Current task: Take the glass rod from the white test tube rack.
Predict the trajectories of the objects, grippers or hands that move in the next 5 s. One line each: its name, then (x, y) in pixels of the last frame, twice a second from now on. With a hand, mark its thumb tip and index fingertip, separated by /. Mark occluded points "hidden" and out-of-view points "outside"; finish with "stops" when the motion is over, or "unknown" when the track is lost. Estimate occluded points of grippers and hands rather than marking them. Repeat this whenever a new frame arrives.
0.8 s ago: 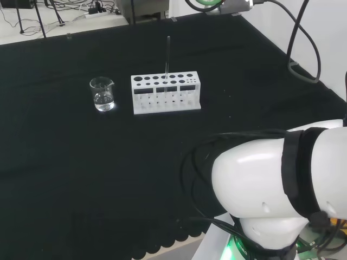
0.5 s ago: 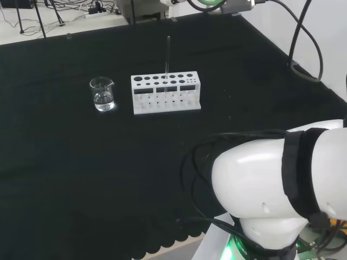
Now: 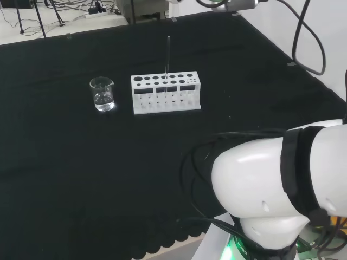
white robot hand: outside outside outside outside outside outside (154, 11)/(160, 0) (153, 21)/(158, 1) (155, 29)/(159, 6) (158, 37)/(162, 15) (162, 45)/(165, 24)

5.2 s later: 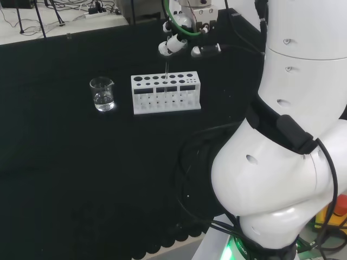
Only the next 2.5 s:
clear glass rod: (167, 67) (166, 67) (165, 68) (164, 68) (162, 44) (161, 26)
white robot hand: (163, 49)/(166, 28) (163, 49)/(164, 32) (162, 49)/(161, 37) (162, 49)/(159, 41) (161, 28)/(158, 19) outside

